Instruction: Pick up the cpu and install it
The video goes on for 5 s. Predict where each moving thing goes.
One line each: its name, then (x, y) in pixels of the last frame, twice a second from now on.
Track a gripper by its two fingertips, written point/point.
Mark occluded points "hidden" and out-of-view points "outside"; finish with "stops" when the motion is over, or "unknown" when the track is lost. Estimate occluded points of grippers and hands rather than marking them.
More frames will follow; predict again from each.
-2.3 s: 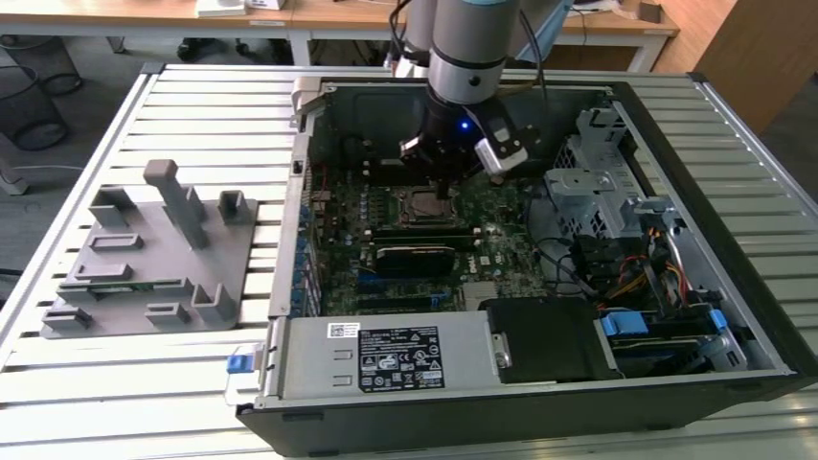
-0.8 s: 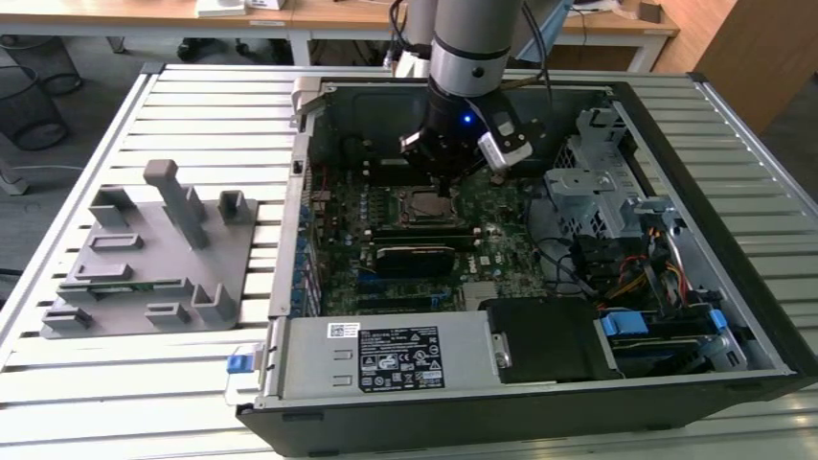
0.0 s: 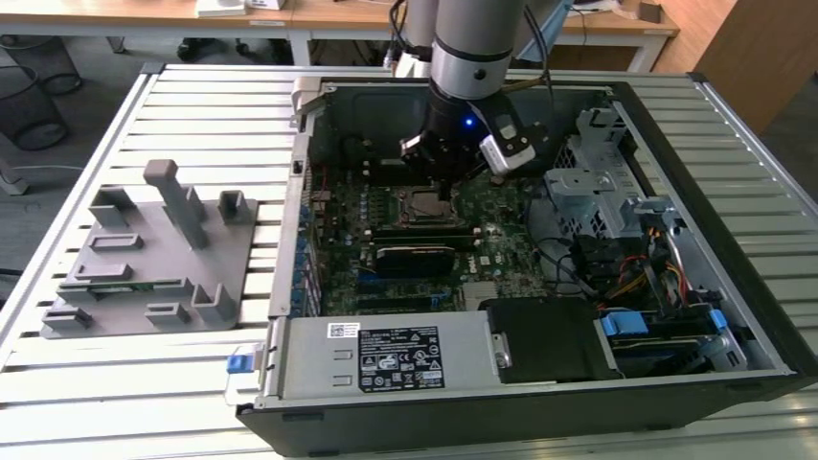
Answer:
gripper: (443, 208)/(443, 208) (444, 215)/(444, 215) (444, 219)/(444, 219) (441, 218)/(441, 218) (433, 222)/(433, 222) (426, 224)/(425, 224) (424, 227)/(423, 227) (422, 231)/(422, 231) (422, 233)/(421, 233) (419, 236)/(418, 236) (415, 236)/(415, 236)

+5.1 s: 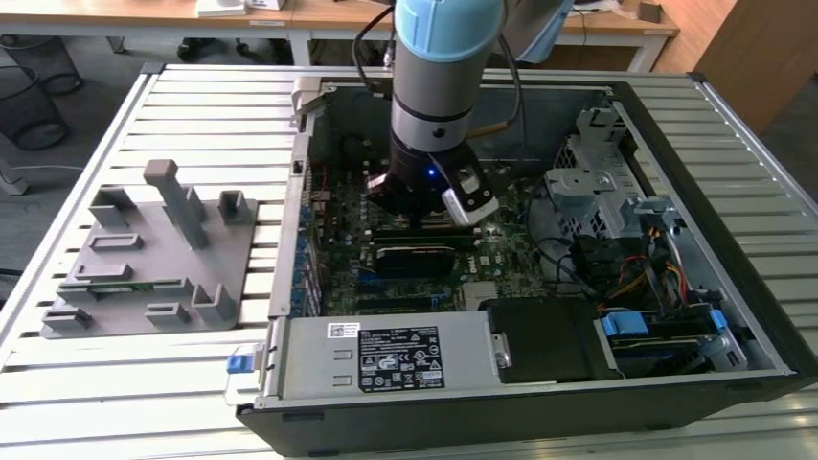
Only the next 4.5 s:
gripper: (415, 237)/(415, 237) (412, 235)/(412, 235) (409, 237)/(408, 237) (405, 238)/(405, 238) (404, 239)/(403, 239) (402, 239)/(401, 239) stops

